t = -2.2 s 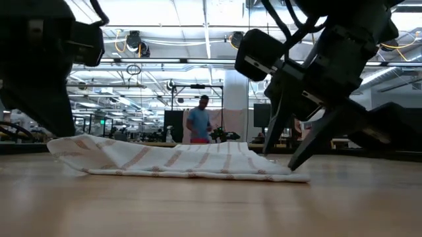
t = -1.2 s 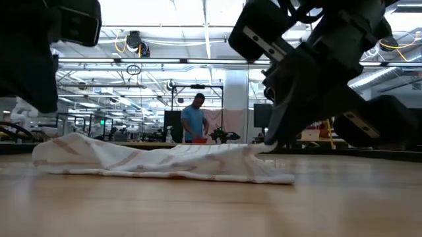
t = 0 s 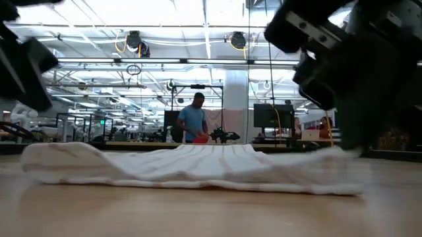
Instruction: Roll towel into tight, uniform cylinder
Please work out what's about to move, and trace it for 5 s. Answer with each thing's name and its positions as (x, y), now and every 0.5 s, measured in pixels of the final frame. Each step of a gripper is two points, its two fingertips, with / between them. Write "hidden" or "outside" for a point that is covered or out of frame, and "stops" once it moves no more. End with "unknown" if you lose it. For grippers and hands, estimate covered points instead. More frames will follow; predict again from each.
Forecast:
white towel with red stripes: (191, 168) (196, 169) (200, 170) stops
robot's left gripper: (50, 109)/(22, 97) (79, 125)/(61, 116) (79, 127)/(63, 117) (68, 82)/(53, 52) (76, 69)/(46, 42) (96, 69)/(63, 48) (94, 127)/(58, 122) (103, 136)/(81, 137) (90, 140)/(89, 140) (89, 117)/(88, 117) (96, 117)/(52, 109)
robot's right gripper: (354, 151)/(354, 151) (363, 167)/(363, 167) (369, 174)/(377, 178) (379, 103)/(406, 137) (391, 98)/(374, 114) (378, 157)/(354, 163) (375, 158)/(357, 163) (368, 152)/(354, 158) (380, 143)/(364, 151) (404, 151)/(371, 156) (379, 163)/(351, 159)

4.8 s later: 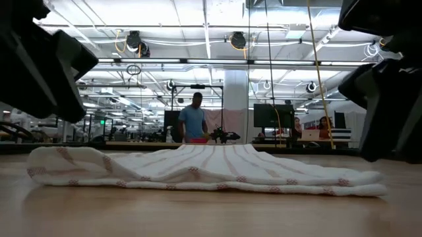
white towel with red stripes: (202, 170) (201, 171) (200, 172) (185, 170) (168, 167) (168, 167) (164, 168) (160, 168) (158, 168) (157, 167) (162, 169)
robot's left gripper: (81, 117)/(52, 110) (104, 140)/(66, 142) (82, 163)/(69, 166) (67, 140)/(66, 140) (60, 116)/(60, 116) (65, 115)/(64, 115) (25, 98)/(24, 98) (61, 80)/(60, 80) (66, 79)/(66, 79) (73, 80)/(73, 80) (67, 93)/(66, 93)
robot's right gripper: (400, 158)/(364, 158) (377, 191)/(355, 186) (366, 184)/(364, 184) (367, 167)/(367, 167) outside/(393, 179) outside/(415, 186) outside/(382, 160) outside/(381, 164) (396, 146)/(358, 153) (353, 125)/(327, 125) outside/(375, 116)

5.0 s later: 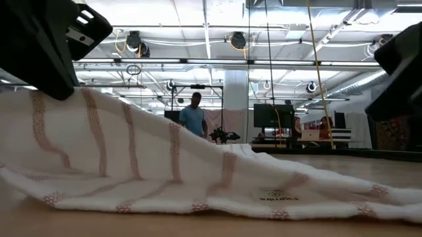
robot's left gripper: (67, 93)/(66, 93) (41, 78)/(41, 78) (47, 62)/(47, 62) (49, 63)/(49, 63) (49, 64)/(49, 64) (51, 64)/(50, 64) (51, 64)/(51, 64) (53, 65)/(53, 65) (54, 65)/(53, 64) (60, 66)/(59, 66) (60, 66)/(60, 66)
robot's right gripper: outside/(375, 116) outside/(406, 195) outside/(359, 166) (342, 196)/(323, 186) (345, 206)/(343, 205) (391, 222)/(367, 211) (396, 225)/(365, 210) (405, 213)/(380, 204) (410, 220)/(401, 216) (421, 223)/(396, 214) (420, 220)/(393, 211)

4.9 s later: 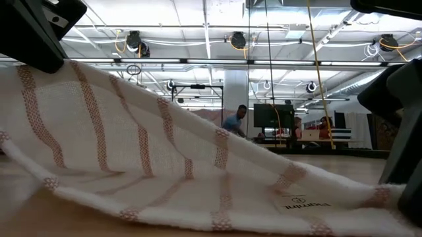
white towel with red stripes: (165, 166) (166, 166) (175, 167) (175, 167) (171, 168) (185, 159) (198, 150) (210, 166) (219, 190) (211, 191) (211, 191)
robot's left gripper: (60, 66)/(60, 66) (60, 66)/(60, 66) (60, 66)/(59, 66) (60, 66)/(59, 66) (60, 66)/(60, 65) (62, 64)/(61, 64) (66, 33)/(66, 33) (64, 37)/(55, 34) (65, 59)/(17, 45) (54, 109)/(15, 108) outside
robot's right gripper: (419, 221)/(394, 212) outside/(383, 207) outside outside outside outside outside outside outside outside outside

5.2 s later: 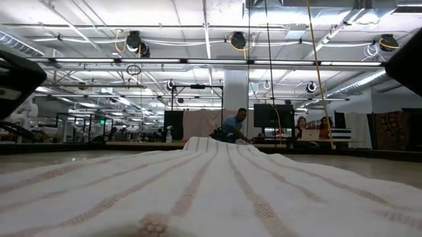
white towel with red stripes: (211, 191) (211, 191) (211, 191) (206, 188) (206, 188) (206, 188) (206, 188) (207, 188) (211, 183) (214, 179) (214, 179)
robot's left gripper: outside outside (98, 165)/(74, 180) (124, 62)/(110, 59) (180, 99)/(179, 100) (177, 138)/(176, 139) (175, 146)/(176, 145) (174, 141)/(177, 141) (177, 138)/(179, 138) (173, 140)/(175, 138) (182, 119)/(180, 115)
robot's right gripper: outside outside (268, 59)/(268, 59) (239, 92)/(239, 92) (259, 107)/(259, 107) (254, 130)/(254, 130) (238, 117)/(238, 117) (241, 152)/(241, 152) (241, 143)/(241, 143) (260, 136)/(260, 136) (279, 113)/(279, 113)

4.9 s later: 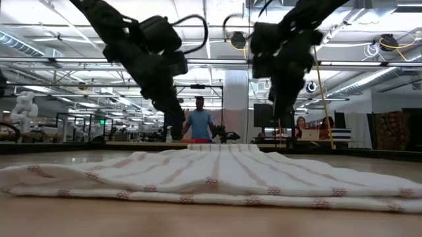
robot's left gripper: (182, 120)/(181, 116) (174, 109)/(164, 105) (77, 90)/(36, 77) (68, 104)/outside (70, 122)/outside (127, 121)/(92, 128) (166, 94)/(148, 95) (189, 86)/(181, 87) (198, 71)/(195, 64) (170, 115)/(168, 115) (183, 96)/(182, 94)
robot's right gripper: (275, 118)/(275, 118) (266, 102)/(266, 102) (243, 67)/(243, 67) (249, 77)/(249, 77) (273, 65)/(273, 65) outside/(396, 59) outside/(386, 143) outside/(384, 149) outside/(406, 146) outside/(385, 152) outside/(400, 156)

